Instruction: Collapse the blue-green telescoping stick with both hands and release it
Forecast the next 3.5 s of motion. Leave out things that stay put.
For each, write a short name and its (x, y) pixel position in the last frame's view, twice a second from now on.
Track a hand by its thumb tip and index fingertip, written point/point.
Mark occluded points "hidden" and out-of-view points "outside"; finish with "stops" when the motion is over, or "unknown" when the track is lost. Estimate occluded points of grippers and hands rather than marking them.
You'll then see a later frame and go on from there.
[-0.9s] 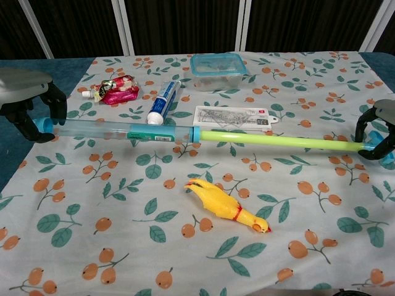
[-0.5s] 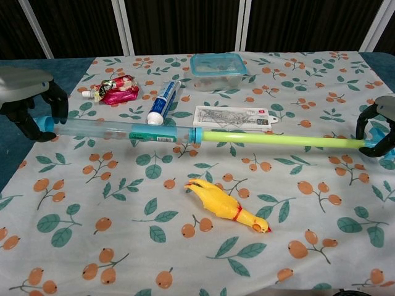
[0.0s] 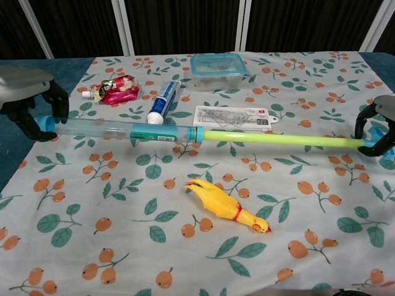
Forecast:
blue-green telescoping stick: (209, 134) (207, 132) (207, 130) (209, 134) (212, 137) (217, 139) (228, 145) (228, 154)
left robot hand: (56, 136)/(64, 122) (64, 134)/(72, 120) (75, 132)/(83, 119) (96, 137)/(104, 123) (115, 140)/(122, 125) (126, 142)/(133, 125) (117, 140)/(129, 112) (79, 126)/(99, 80)
right robot hand: (359, 149)/(358, 138) (346, 147)/(344, 136) (330, 145)/(328, 134) (312, 148)/(310, 135) (301, 149)/(298, 137) (295, 149)/(293, 137) (305, 147)/(299, 126) (331, 144)/(315, 89)

